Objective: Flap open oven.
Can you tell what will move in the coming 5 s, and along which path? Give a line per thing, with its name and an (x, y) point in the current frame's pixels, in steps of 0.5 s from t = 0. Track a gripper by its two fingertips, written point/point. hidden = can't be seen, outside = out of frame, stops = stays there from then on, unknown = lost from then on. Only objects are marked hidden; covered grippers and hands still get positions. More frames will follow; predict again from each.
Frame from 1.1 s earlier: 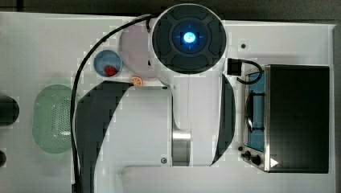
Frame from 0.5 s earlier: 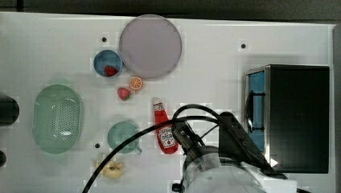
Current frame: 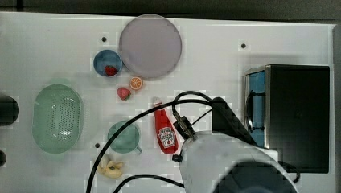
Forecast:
blue oven door with black handle: (256, 111) (256, 111) (256, 111) (256, 111) (256, 111) (256, 111) (256, 111) (255, 111) (247, 110) (233, 110) (226, 109)
gripper: (199, 149)/(190, 137) (204, 147)/(196, 138) (239, 132)/(229, 126) (267, 127)/(257, 123) (270, 116)/(261, 114) (264, 118)/(255, 117) (265, 117)/(257, 116) (262, 115)/(253, 115) (246, 111)/(237, 111) (220, 111)/(213, 111) (210, 115)/(204, 116)

